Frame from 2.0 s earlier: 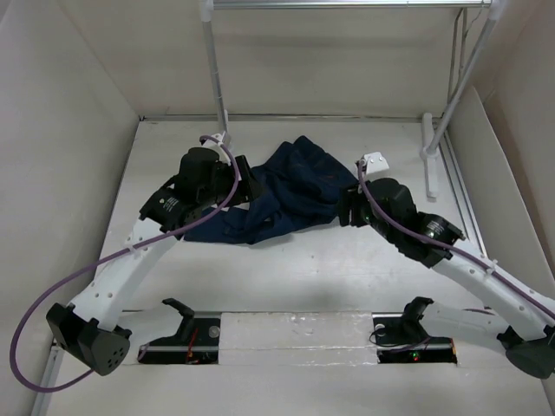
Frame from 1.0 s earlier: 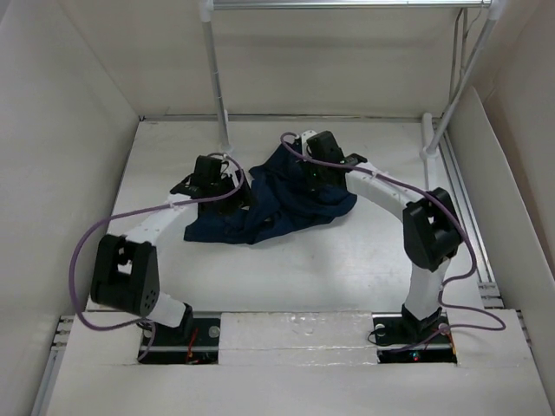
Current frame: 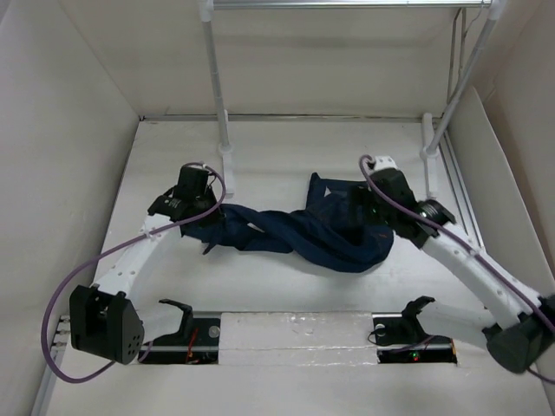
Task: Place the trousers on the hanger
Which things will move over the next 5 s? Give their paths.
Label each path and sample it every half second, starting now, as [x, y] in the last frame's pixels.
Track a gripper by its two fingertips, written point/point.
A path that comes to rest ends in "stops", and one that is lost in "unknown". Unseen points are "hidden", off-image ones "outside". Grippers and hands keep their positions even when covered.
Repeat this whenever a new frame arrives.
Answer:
dark blue denim trousers: [310, 228] [313, 229] [305, 229] [306, 230] [309, 199] [316, 236] [317, 233] [326, 219] [323, 222] stops
robot's left gripper: [220, 218]/[222, 217] [214, 242]/[231, 236] [178, 211]/[203, 195] [199, 207]/[201, 206] [138, 143]/[140, 142] [143, 163]/[145, 162] [140, 143]/[141, 141] [150, 198]/[162, 180] [169, 183]/[177, 170] [160, 175]/[165, 167] [167, 168]/[168, 167]
robot's right gripper: [350, 213]/[378, 211] [308, 187]/[331, 180] [318, 186]/[320, 185] [329, 169]/[330, 169] [404, 147]/[406, 147] [417, 209]/[418, 209] [421, 197]/[422, 198] [412, 168]/[413, 168] [399, 180]/[400, 180] [394, 181]/[395, 181] [384, 183]/[385, 183]

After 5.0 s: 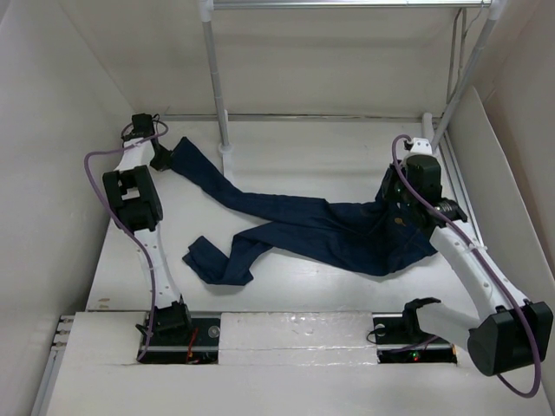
dark blue denim trousers: [320, 224] [310, 228] [326, 229] [330, 233] [329, 234] [319, 236] [317, 237] [318, 237] [324, 228] [328, 220] [309, 224]
robot's left gripper: [168, 168]/[169, 166] [117, 147]/[119, 145] [135, 186]/[138, 183] [147, 227]/[155, 209] [148, 228]/[154, 211] [168, 250]/[168, 231] [157, 230]/[156, 212] [150, 219]/[150, 216] [112, 159]/[113, 157] [113, 178]/[114, 176] [172, 174]/[183, 162]
robot's right gripper: [384, 183]/[385, 183] [398, 185]/[399, 186] [412, 174]/[413, 174] [402, 182]/[403, 182] [397, 184]/[398, 184] [380, 187]/[381, 187] [375, 189]/[376, 189] [378, 192]/[379, 192] [414, 158]/[416, 158] [438, 159]/[440, 159] [396, 159]/[397, 158]

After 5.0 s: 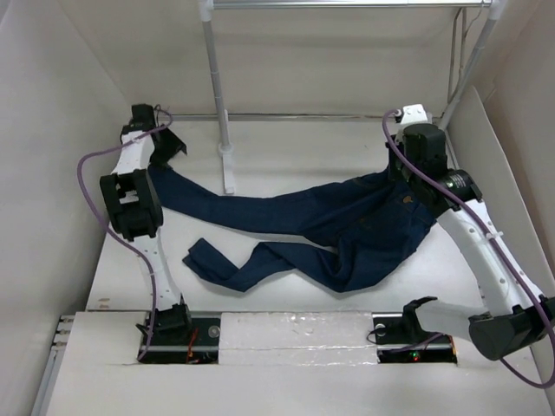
dark blue denim trousers: [310, 224] [304, 224] [304, 224] [305, 220] [327, 208] [328, 243] [324, 213] stops
robot's left gripper: [171, 167]/[183, 154] [126, 197]/[132, 181] [138, 201]/[142, 187] [134, 184]/[135, 182] [81, 119]/[82, 117] [125, 182]/[126, 180] [151, 153]/[164, 138] [170, 190]/[173, 186] [189, 259]/[195, 249] [195, 256]/[201, 248] [196, 257]/[202, 249]
robot's right gripper: [396, 160]/[397, 160] [393, 166]/[394, 166] [390, 168]/[391, 168] [410, 171]/[411, 171] [500, 172]/[501, 172] [430, 174]/[431, 174] [416, 159]/[437, 165] [403, 162]/[403, 162] [359, 218]/[360, 217] [360, 220]/[362, 220] [363, 214]/[366, 213]

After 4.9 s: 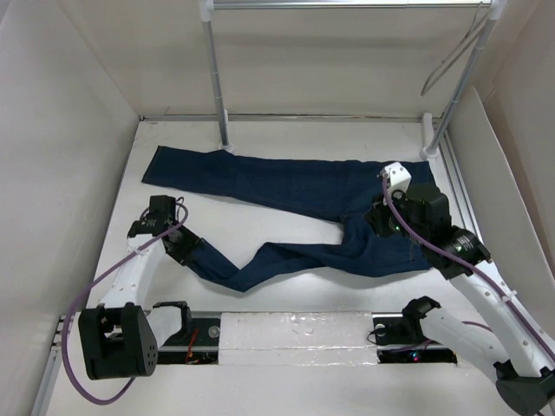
dark blue denim trousers: [323, 212] [323, 212] [323, 212] [323, 211] [319, 209] [317, 208] [317, 208] [317, 208] [310, 209] [305, 208] [308, 198]
robot's left gripper: [195, 257]/[202, 249] [201, 261]/[208, 253] [225, 257]/[233, 249] [224, 250]/[227, 248] [193, 210]/[195, 208] [170, 215]/[182, 199] [173, 223]/[181, 210] [175, 215]/[176, 213] [138, 206]/[139, 204] [146, 200]/[148, 198] [143, 126]/[145, 124]
robot's right gripper: [363, 214]/[365, 213] [357, 211]/[360, 209] [369, 218]/[385, 213] [382, 234]/[402, 237] [375, 230]/[391, 235] [381, 214]/[398, 218] [378, 217]/[395, 219] [378, 220]/[395, 221] [368, 223]/[385, 222] [389, 215]/[394, 215] [422, 225]/[437, 234]

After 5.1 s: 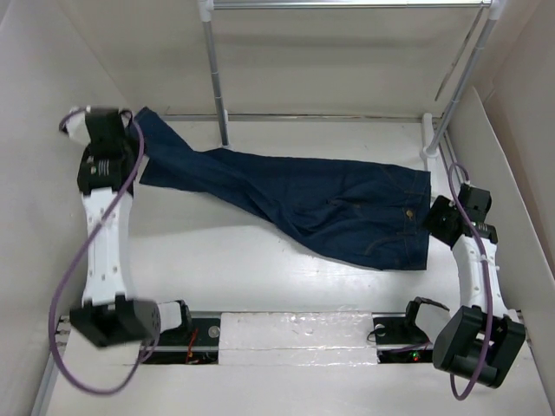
dark blue denim trousers: [309, 195] [304, 202] [304, 202] [304, 202] [304, 202] [304, 201] [299, 198] [297, 198] [292, 199] stops
robot's left gripper: [133, 150]/[136, 145] [123, 228]/[131, 206] [147, 241]/[153, 226] [162, 225]/[167, 210] [178, 212]/[183, 198] [183, 216]/[189, 203] [142, 231]/[148, 220] [142, 252]/[147, 241] [148, 225]/[154, 212] [139, 205]/[147, 189] [135, 239]/[140, 226]
robot's right gripper: [421, 225]/[435, 234] [413, 237]/[414, 238] [405, 244]/[421, 254] [409, 255]/[419, 267] [430, 250]/[442, 264] [415, 262]/[415, 262] [438, 221]/[438, 221] [431, 220]/[431, 220] [425, 221]/[425, 221] [424, 220]/[424, 220] [420, 222]/[420, 222]

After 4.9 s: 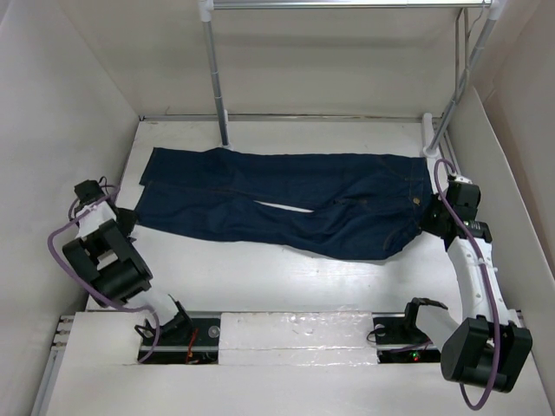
dark blue denim trousers: [290, 199] [290, 200] [288, 202] [277, 209] [276, 212] [277, 213] [278, 211] [285, 200] [292, 189] [295, 180] [295, 180]
robot's left gripper: [134, 237]/[138, 225] [134, 225]/[135, 221] [132, 218]/[132, 216] [86, 192]/[87, 190] [130, 254]/[135, 241] [122, 257]/[125, 245] [126, 246]/[127, 244] [119, 211]/[120, 209] [127, 147]/[128, 145] [150, 131]/[151, 129] [145, 149]/[156, 133]
robot's right gripper: [420, 222]/[420, 222] [420, 222]/[420, 222] [419, 228]/[419, 228] [416, 200]/[416, 200] [424, 227]/[424, 227] [415, 226]/[415, 226] [414, 230]/[414, 230] [428, 211]/[428, 211] [437, 186]/[437, 186] [434, 163]/[434, 163] [418, 151]/[436, 160]

